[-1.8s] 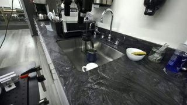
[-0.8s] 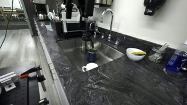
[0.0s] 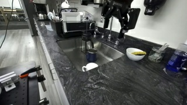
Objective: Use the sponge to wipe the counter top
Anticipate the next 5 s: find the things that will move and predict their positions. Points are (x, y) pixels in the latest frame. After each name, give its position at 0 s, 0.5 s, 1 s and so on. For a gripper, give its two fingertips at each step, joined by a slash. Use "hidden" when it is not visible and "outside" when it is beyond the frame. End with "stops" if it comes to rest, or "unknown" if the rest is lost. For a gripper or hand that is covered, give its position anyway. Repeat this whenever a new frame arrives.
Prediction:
gripper: (119, 37)/(105, 28) (132, 41)/(117, 33) (133, 41)/(118, 32) (144, 47)/(129, 37) (147, 53)/(135, 43) (147, 58)/(137, 47) (145, 61)/(136, 50) (144, 60)/(137, 49) (140, 60)/(134, 50) (138, 60)/(135, 54) (138, 57)/(137, 56)

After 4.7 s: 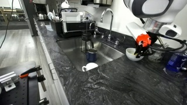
yellow and green sponge: (139, 54) (138, 53) (140, 52) (141, 50) (142, 44) (138, 36) (133, 36) (131, 40) (131, 46) (130, 55) (124, 57)
gripper: (137, 58)/(136, 55) (138, 57)/(137, 56) (139, 54)/(138, 53) (141, 50)/(140, 50) (143, 42)/(142, 42) (138, 33)/(137, 32) (135, 28)/(134, 27) (127, 33)/(126, 33) (136, 42)/(135, 41) (131, 51)/(130, 50) (126, 54)/(125, 53)

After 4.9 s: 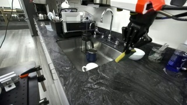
yellow and green sponge: (125, 56) (119, 66) (118, 66) (117, 66) (115, 66) (113, 71) (118, 77) (124, 83) (131, 89) (128, 79) (120, 74)
gripper: (126, 53)/(125, 52) (121, 65)/(119, 64) (120, 67)/(119, 66) (119, 67)/(118, 65) (117, 67)/(117, 66) (115, 77)/(114, 76) (120, 87)/(119, 86) outside/(131, 104) (138, 103)/(136, 101) (133, 87)/(132, 86) (125, 80)/(124, 79)

